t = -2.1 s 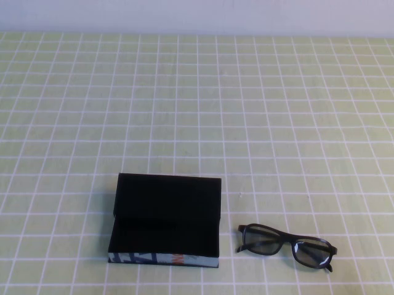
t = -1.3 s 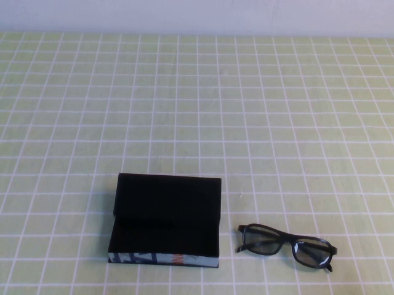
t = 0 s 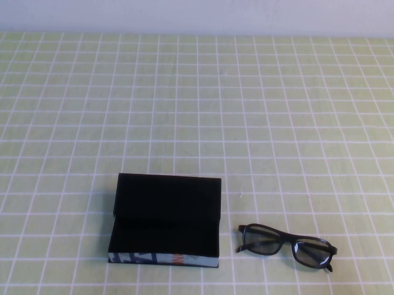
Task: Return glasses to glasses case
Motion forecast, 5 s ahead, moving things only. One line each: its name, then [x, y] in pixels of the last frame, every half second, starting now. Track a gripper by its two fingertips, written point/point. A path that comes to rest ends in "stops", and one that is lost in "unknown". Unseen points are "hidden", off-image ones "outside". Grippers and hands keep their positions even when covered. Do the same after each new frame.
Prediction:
black-framed glasses: [287, 246] [287, 246] [287, 246] [287, 246] [287, 246] [287, 246] [287, 246] [287, 246] [288, 246] [290, 245] [268, 237]
robot's right gripper: outside outside outside [352, 258]/[352, 258] [284, 247]/[284, 247] [292, 244]/[296, 224] [286, 257]/[290, 237] [284, 253]/[287, 238] [287, 250]/[288, 240] [289, 248]/[289, 245] [283, 234]/[283, 232]

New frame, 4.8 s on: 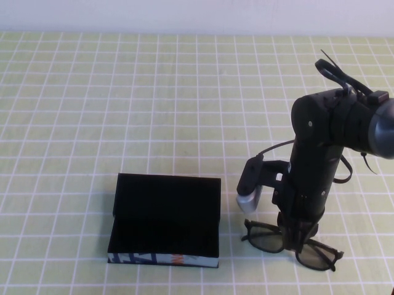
black-framed glasses: [292, 246] [232, 223] [180, 229] [171, 235] [166, 236] stops
robot's right gripper: [290, 249]/[291, 247] [237, 215]/[237, 213] [167, 236]/[167, 234] [169, 240]/[169, 238] [165, 241]/[165, 239] [159, 241]/[159, 240] [164, 236]/[164, 225] [165, 218]/[166, 207] [219, 159]/[219, 159] [208, 158]/[208, 158] [208, 159]/[208, 159]

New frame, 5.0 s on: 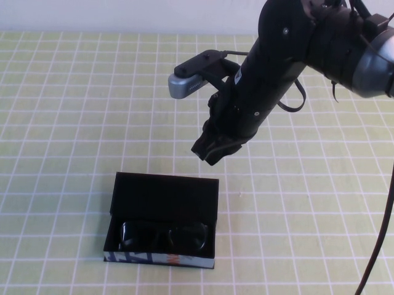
black glasses case: [163, 220] [163, 220] [163, 220] [163, 220] [163, 220] [163, 220] [164, 221] [162, 232] [161, 239] stops
robot's left gripper: outside [50, 275]/[50, 275] [135, 272]/[135, 272] [151, 273]/[151, 273] [152, 271]/[152, 271] [152, 271]/[152, 271] [151, 271]/[151, 271] [150, 269]/[150, 269] [127, 262]/[127, 262] [96, 219]/[96, 219] outside
robot's right gripper: [208, 159]/[208, 159] [206, 156]/[206, 156] [199, 152]/[199, 152] [199, 147]/[199, 147] [185, 160]/[185, 160] [181, 173]/[181, 173] [173, 185]/[173, 185] [161, 194]/[161, 194] [166, 232]/[166, 232] [175, 241]/[175, 241] [203, 209]/[203, 209]

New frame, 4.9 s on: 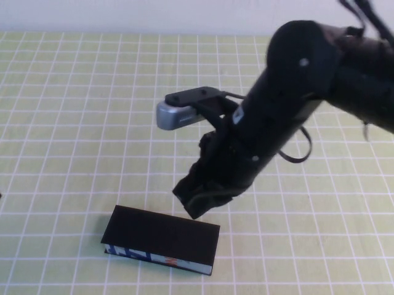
robot's left gripper: [1, 190]/[1, 190] [2, 240]/[2, 240] [10, 249]/[10, 249] [10, 249]/[10, 249] [10, 249]/[10, 249] [10, 249]/[10, 249] [10, 249]/[10, 249] [10, 249]/[10, 249] outside outside outside
robot's right gripper: [190, 210]/[190, 210] [287, 244]/[287, 244] [335, 255]/[335, 255] [337, 283]/[337, 283] outside outside outside stops

